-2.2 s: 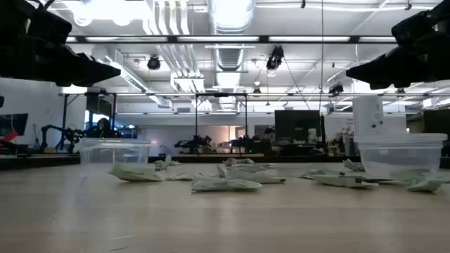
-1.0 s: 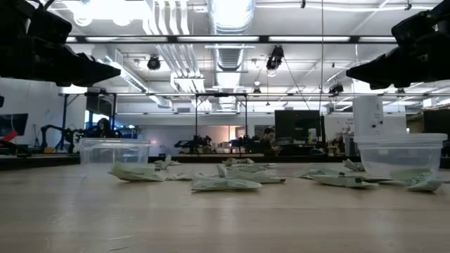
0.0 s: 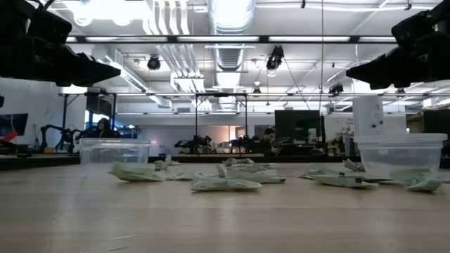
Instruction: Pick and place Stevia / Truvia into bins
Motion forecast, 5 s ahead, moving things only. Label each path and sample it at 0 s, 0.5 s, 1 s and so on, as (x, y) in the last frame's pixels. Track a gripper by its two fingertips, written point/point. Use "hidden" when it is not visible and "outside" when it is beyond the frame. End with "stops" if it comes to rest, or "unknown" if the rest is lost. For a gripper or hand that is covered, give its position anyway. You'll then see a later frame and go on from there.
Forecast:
robot's left gripper: (120, 85)/(115, 84) (120, 85)/(115, 84) (122, 78)/(116, 77) (122, 40)/(118, 33) (130, 64)/(129, 62) (131, 54)/(133, 54) (149, 54)/(152, 55) (161, 61)/(164, 65) (177, 61)/(181, 66) (185, 54)/(189, 63) (161, 69)/(158, 72)
robot's right gripper: (349, 73)/(346, 75) (349, 73)/(346, 75) (347, 50)/(345, 55) (346, 46)/(343, 49) (330, 102)/(329, 101) (325, 79)/(323, 78) (309, 63)/(309, 64) (313, 83)/(314, 85) (303, 81)/(303, 79) (305, 92)/(305, 92) (300, 44)/(298, 48)

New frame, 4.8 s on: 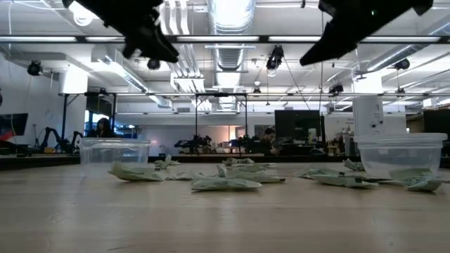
robot's left gripper: (177, 56)/(176, 61) (172, 70)/(171, 73) (174, 115)/(170, 116) (168, 140)/(165, 140) (163, 149)/(162, 149) (162, 147)/(162, 147) (158, 149)/(159, 149) (156, 162)/(156, 164) (163, 152)/(163, 154) (162, 157)/(162, 159) (161, 161)/(161, 161)
robot's right gripper: (301, 61)/(301, 63) (300, 39)/(298, 43) (315, 59)/(311, 62) (318, 68)/(315, 70) (317, 71)/(314, 73) (320, 76)/(317, 78) (320, 78)/(317, 79) stops

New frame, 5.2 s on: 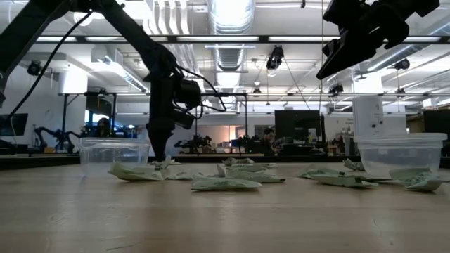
robot's left gripper: (158, 160)/(158, 161) (164, 148)/(169, 150) (162, 156)/(168, 158) (163, 161)/(169, 162) (165, 163)/(171, 163) (171, 141)/(169, 141) (173, 145)/(170, 145) (171, 154)/(166, 156) (165, 161)/(159, 163) (167, 161)/(162, 164) (162, 165)/(158, 167)

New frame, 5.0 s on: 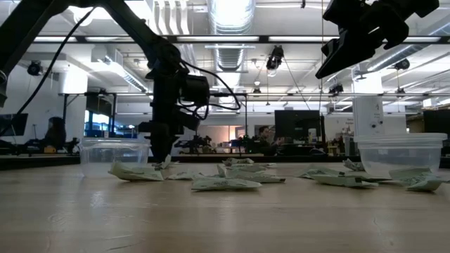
green sweetener packet: (161, 164) (162, 159) (160, 136) (150, 116) (131, 124) (130, 155) (130, 167) stops
green sweetener packet: (164, 163) (164, 163) (164, 163) (164, 163) (164, 163) (164, 163) (164, 163) (164, 163) (169, 164) (172, 163) (170, 142)
robot's left gripper: (162, 165)/(158, 167) (160, 164)/(159, 165) (162, 139)/(161, 139) (145, 116)/(145, 116) (126, 131)/(126, 131) (125, 136)/(119, 136) (160, 127)/(154, 130) (165, 153)/(160, 155) (164, 166)/(158, 169) (167, 163)/(165, 164) (168, 156)/(168, 156)

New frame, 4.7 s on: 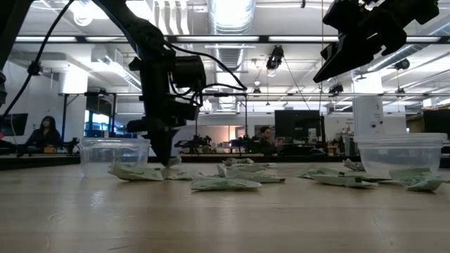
green sweetener packet: (172, 162) (169, 129) (144, 105) (119, 121) (109, 146) (106, 161) stops
green sweetener packet: (262, 166) (262, 166) (262, 166) (262, 166) (262, 166) (262, 166) (263, 166) (265, 163) (268, 153) (297, 119) (351, 107)
robot's left gripper: (166, 163)/(166, 163) (168, 139)/(168, 139) (137, 100)/(137, 100) (110, 124)/(110, 124) (112, 142)/(104, 145) (123, 104)/(114, 105) (125, 84)/(119, 83) (127, 84)/(121, 84) (127, 84)/(121, 84) (129, 83)/(124, 83) (137, 77)/(132, 77)
robot's right gripper: (317, 80)/(315, 81) (317, 80)/(315, 81) (309, 86)/(306, 87) (279, 103)/(279, 103) (263, 136)/(265, 135) (262, 160)/(266, 158) (267, 170)/(271, 169) (269, 167)/(270, 166) (271, 161)/(271, 161) (290, 123)/(290, 123) (363, 102)/(363, 102)

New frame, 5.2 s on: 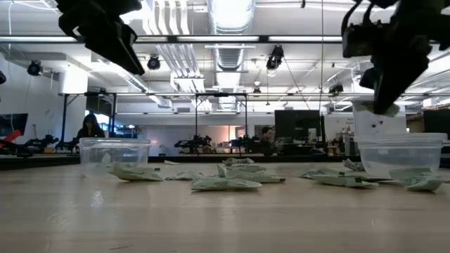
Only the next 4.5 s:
green sweetener packet: (376, 108) (383, 131) (391, 168) (391, 168) (391, 168) (391, 168) (395, 168) stops
green sweetener packet: (356, 166) (356, 166) (356, 166) (356, 166) (356, 166) (356, 167) (359, 167) (357, 167) (373, 143) (388, 119)
robot's left gripper: (143, 73)/(138, 73) (144, 72)/(139, 72) (144, 73)/(139, 72) (143, 75)/(139, 76) (138, 89)/(133, 90) (138, 88)/(132, 90) (138, 88)/(133, 90) (138, 88)/(133, 90) (138, 88)/(132, 91) (140, 87)/(135, 89)
robot's right gripper: (378, 114)/(378, 114) (387, 124)/(384, 126) (357, 115)/(358, 117) (353, 139)/(358, 141) (342, 149)/(350, 149) (350, 164)/(359, 162) (352, 170)/(360, 167) (352, 168)/(353, 168) (328, 134)/(328, 134) (375, 106)/(375, 106)

